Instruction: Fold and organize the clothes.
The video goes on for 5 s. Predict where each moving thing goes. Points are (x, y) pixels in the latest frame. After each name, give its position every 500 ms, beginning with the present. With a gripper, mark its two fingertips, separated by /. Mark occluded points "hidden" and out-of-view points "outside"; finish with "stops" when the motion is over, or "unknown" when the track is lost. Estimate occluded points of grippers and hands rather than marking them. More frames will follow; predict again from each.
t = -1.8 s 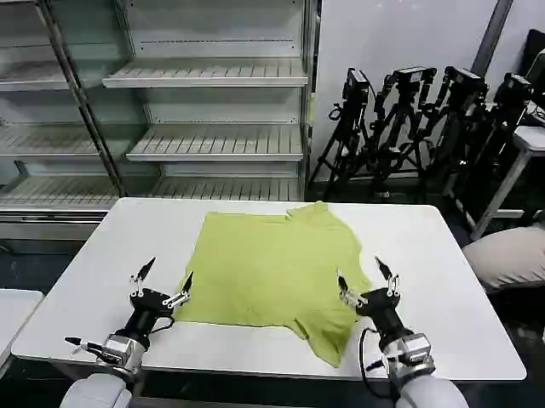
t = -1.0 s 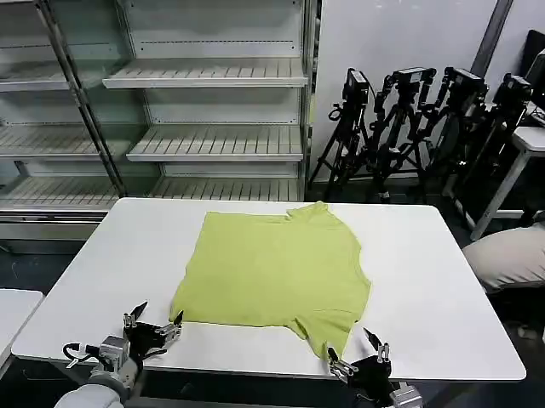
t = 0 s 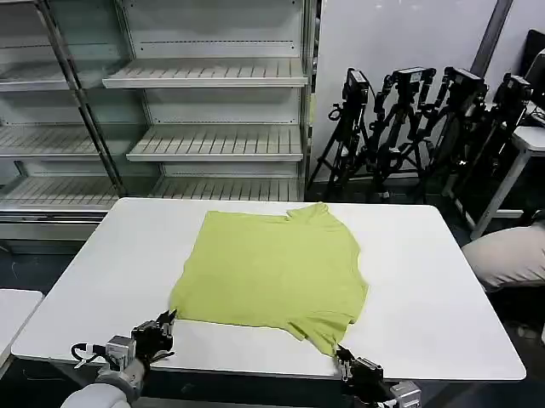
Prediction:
lime green T-shirt: (277, 272) (276, 263) (276, 253) (276, 251) (276, 250) (276, 250) (277, 254) (280, 271) (283, 290) (286, 299) (286, 299)
robot's left gripper: (173, 311)/(174, 311) (180, 285)/(181, 285) (189, 260)/(190, 260) (178, 249)/(205, 250) (169, 252)/(196, 254) (179, 266)/(182, 267) (187, 273)/(187, 273) (188, 300)/(189, 300) (163, 324)/(194, 332) (159, 289)/(193, 299) (179, 252)/(208, 261)
robot's right gripper: (341, 336)/(341, 336) (349, 286)/(349, 286) (343, 251)/(343, 251) (326, 251)/(352, 244) (337, 259)/(363, 253) (355, 278)/(355, 278) (357, 286)/(357, 286) (372, 303)/(372, 303) (366, 334)/(397, 324) (361, 289)/(393, 280) (338, 233)/(365, 228)

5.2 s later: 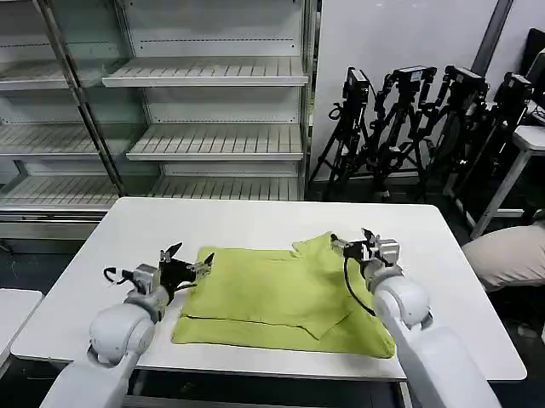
lime green T-shirt: (286, 299) (286, 299) (286, 299) (285, 298) (284, 298) (283, 305) (281, 311) (281, 314) stops
robot's left gripper: (185, 245)/(212, 253) (188, 242)/(213, 247) (201, 248)/(201, 248) (204, 252)/(204, 252) (204, 251)/(205, 251) (197, 258)/(198, 258) (194, 276)/(195, 276) (194, 283)/(195, 283) (193, 285)/(194, 285) (178, 285)/(207, 292) (178, 283)/(207, 287)
robot's right gripper: (335, 228)/(361, 224) (324, 229)/(348, 226) (334, 233)/(334, 233) (331, 234)/(331, 234) (334, 233)/(334, 233) (345, 244)/(345, 244) (350, 262)/(350, 262) (354, 268)/(354, 268) (360, 271)/(360, 271) (343, 282)/(372, 275) (360, 283)/(390, 276)

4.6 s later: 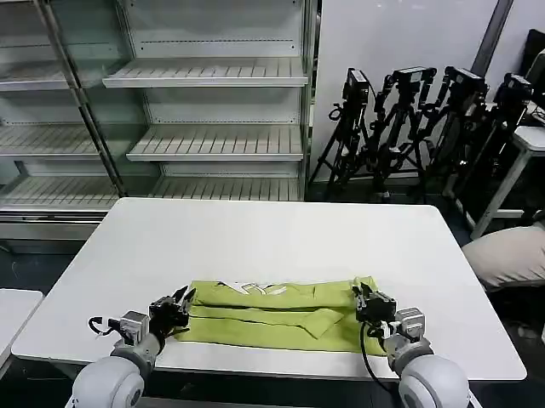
lime green T-shirt: (284, 316) (285, 316) (286, 316) (271, 315) (248, 313) (245, 310) (255, 311) (256, 313) (256, 314) (256, 314) (250, 311)
robot's left gripper: (177, 285)/(206, 292) (178, 286)/(208, 289) (196, 300)/(196, 300) (201, 304)/(201, 304) (139, 286)/(139, 286) (178, 273)/(178, 273) (261, 282)/(261, 282) (270, 272)/(301, 284) (227, 265)/(258, 272) (213, 292)/(214, 292) (219, 300)/(219, 300)
robot's right gripper: (344, 282)/(374, 276) (364, 283)/(395, 277) (372, 285)/(403, 279) (376, 284)/(408, 279) (373, 284)/(405, 279) (374, 287)/(406, 282) (376, 286)/(408, 281) (382, 282)/(415, 277) stops

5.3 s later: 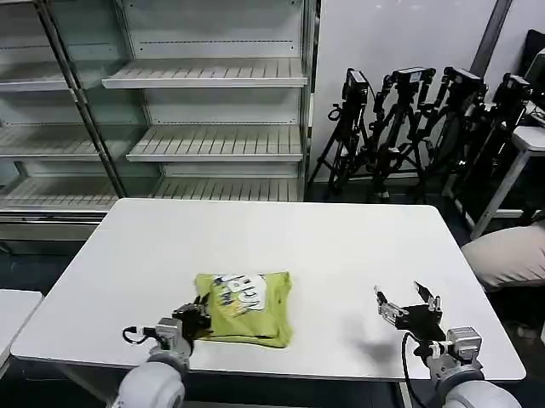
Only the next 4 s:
lime green T-shirt: (243, 309) (120, 284) (161, 292) (200, 297) (239, 302) (278, 306) stops
robot's left gripper: (213, 297)/(214, 297) (114, 269)/(114, 269) (133, 255)/(133, 255) (266, 285)/(266, 286) (285, 258)/(319, 265) (205, 231)/(236, 240) (164, 222)/(195, 232) (160, 221)/(191, 232) (159, 221)/(190, 233)
robot's right gripper: (383, 282)/(416, 278) (381, 281)/(413, 277) (382, 279)/(415, 275) (385, 268)/(418, 263) (390, 244)/(424, 237) (387, 229)/(420, 223) (386, 224)/(419, 218) (376, 223)/(408, 216) (376, 222)/(408, 214)

